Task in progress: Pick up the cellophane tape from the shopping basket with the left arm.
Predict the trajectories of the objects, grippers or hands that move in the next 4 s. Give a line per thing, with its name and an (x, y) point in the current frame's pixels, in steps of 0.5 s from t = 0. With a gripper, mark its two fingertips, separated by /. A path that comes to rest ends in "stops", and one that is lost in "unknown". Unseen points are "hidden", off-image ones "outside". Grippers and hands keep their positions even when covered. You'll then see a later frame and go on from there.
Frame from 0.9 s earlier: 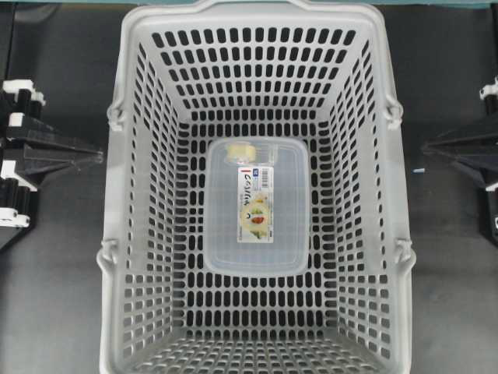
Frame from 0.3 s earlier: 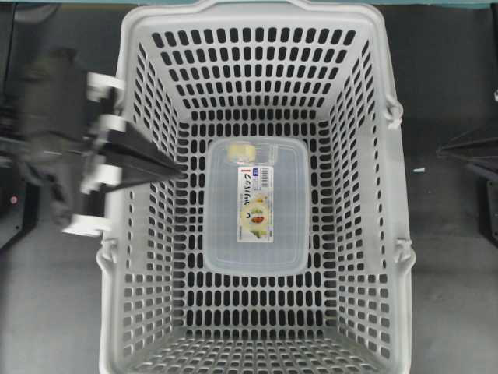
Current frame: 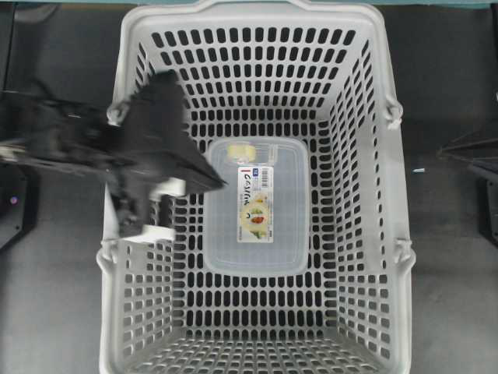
yellowish cellophane tape roll: (255, 216) (255, 216) (255, 216) (255, 216) (255, 216) (258, 205) (256, 189) stops
robot's left gripper: (226, 183)/(226, 189) (257, 191)/(256, 209) (270, 188)/(265, 243) (260, 188)/(256, 241) (260, 197)/(257, 235) (262, 190)/(259, 224) (256, 165)/(254, 205) stops
robot's right gripper: (464, 150)/(462, 137) (467, 182)/(460, 109) (477, 179)/(469, 105) (477, 179)/(469, 106) (477, 180)/(469, 106) (484, 178)/(475, 104) (492, 175)/(483, 99) stops

